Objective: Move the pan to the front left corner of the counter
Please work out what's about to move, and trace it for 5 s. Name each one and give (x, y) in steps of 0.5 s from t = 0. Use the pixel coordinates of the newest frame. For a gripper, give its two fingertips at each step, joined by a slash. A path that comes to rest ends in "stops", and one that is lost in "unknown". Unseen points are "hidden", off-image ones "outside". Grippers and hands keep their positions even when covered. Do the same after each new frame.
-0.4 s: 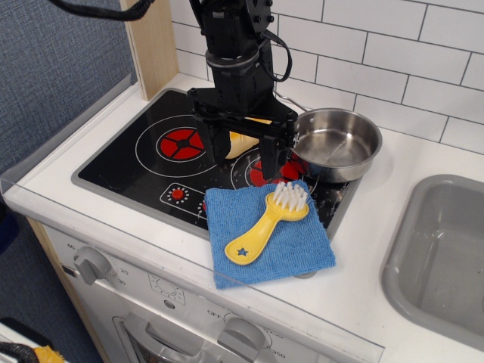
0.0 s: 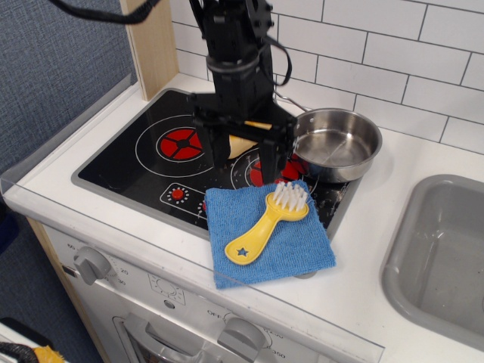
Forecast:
small steel pan: (334, 144) (333, 144) (331, 144) (328, 146) (321, 152) (309, 127) (204, 116) (158, 135) (112, 154) (99, 166) (104, 170)
black robot gripper: (219, 167)/(269, 183) (260, 167)/(307, 181) (301, 166)/(345, 180) (337, 168)/(374, 180) (352, 179)/(368, 190) (352, 143)/(361, 148) (247, 129)/(256, 134) (200, 149)/(209, 155) (153, 170)/(162, 176) (140, 184)/(150, 190) (136, 176)/(164, 187)

